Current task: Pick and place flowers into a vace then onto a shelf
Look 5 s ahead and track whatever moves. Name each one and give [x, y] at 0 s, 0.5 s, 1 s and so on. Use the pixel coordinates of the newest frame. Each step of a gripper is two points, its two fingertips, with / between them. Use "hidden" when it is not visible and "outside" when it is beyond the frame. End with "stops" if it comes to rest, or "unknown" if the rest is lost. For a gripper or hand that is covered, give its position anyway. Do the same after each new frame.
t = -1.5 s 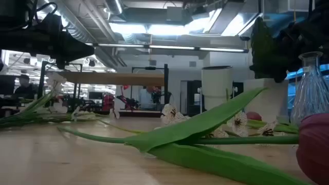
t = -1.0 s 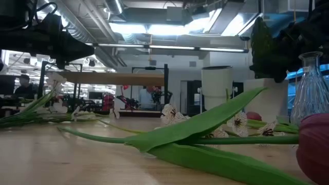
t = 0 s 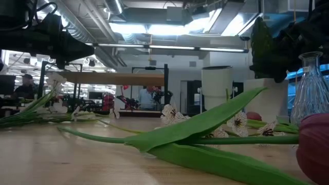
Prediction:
robot's right gripper: [250, 59]/[248, 67] [250, 59]/[248, 67] [250, 59]/[247, 66] [248, 43]/[246, 55] [246, 41]/[245, 52] [235, 27]/[237, 37] [231, 48]/[241, 54] [245, 84]/[258, 84] [252, 99]/[264, 97] [253, 117]/[263, 115] [259, 126]/[268, 124]

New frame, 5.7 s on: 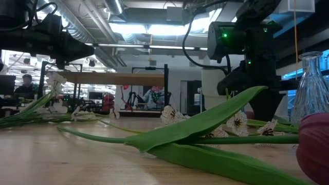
red tulip with green leaves: [275, 124] [256, 94] [214, 3] hidden [289, 1] [290, 4] [291, 7] [292, 14] [292, 22] [292, 30] [292, 29]
ribbed clear glass vase: [312, 95] [312, 95] [312, 95] [312, 95] [312, 95] [312, 95] [312, 95] [315, 95] [320, 95] [325, 95] [325, 95]
robot's right gripper: [263, 125]/[263, 125] [224, 101]/[224, 101] outside outside outside outside outside outside [272, 11]/[272, 12] [273, 8]/[271, 14] outside/[282, 4]

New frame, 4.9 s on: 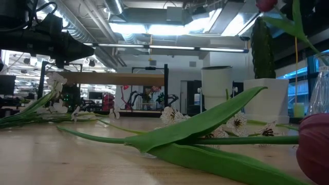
bunch of white flowers: [222, 127] [222, 127] [222, 127] [222, 127] [222, 127] [222, 127] [222, 127] [222, 127] [222, 127] [224, 127] [238, 125]
robot's left gripper: [94, 54]/[94, 51] [94, 54]/[94, 51] [94, 53]/[94, 51] [94, 53]/[94, 51] [93, 30]/[91, 26] [121, 12]/[119, 8] outside [195, 29]/[191, 26] [209, 78]/[200, 83] [216, 118]/[205, 125] [203, 127]/[199, 130]
robot's right gripper: outside/[279, 8] [300, 1]/[300, 12] outside outside outside outside outside outside outside outside outside

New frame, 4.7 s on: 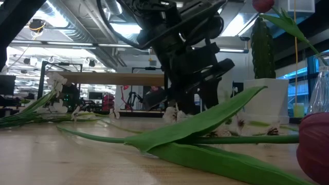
bunch of white flowers: [225, 127] [247, 123] [246, 123] [232, 43] hidden hidden hidden hidden hidden hidden hidden
robot's left gripper: [215, 122]/[203, 128] [197, 128]/[197, 129] [186, 126]/[186, 126] [187, 57]/[187, 57] outside outside outside outside outside outside outside

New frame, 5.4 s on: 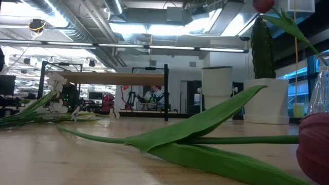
red tulip with green leaves: [290, 28] [290, 28] [290, 28] [290, 28] [290, 28] [293, 26] [296, 24] [307, 17] stops
robot's right gripper: outside outside outside outside outside outside [325, 24]/[324, 25] outside outside outside outside

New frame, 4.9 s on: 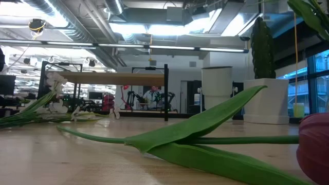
red tulip with green leaves: [309, 17] [309, 17] [309, 17] [309, 16] [308, 15] hidden hidden hidden hidden [138, 7] [138, 15]
bunch of white flowers: [318, 6] [318, 6] [318, 6] [317, 6] [317, 5] hidden hidden hidden hidden [141, 5] [142, 10]
ribbed clear glass vase: hidden hidden hidden hidden hidden [301, 35] [289, 25] hidden [144, 13] [142, 41] [144, 57]
robot's right gripper: outside outside outside outside outside [318, 30]/[318, 37] outside outside outside [138, 31]/[140, 33] [140, 49]/[142, 50]

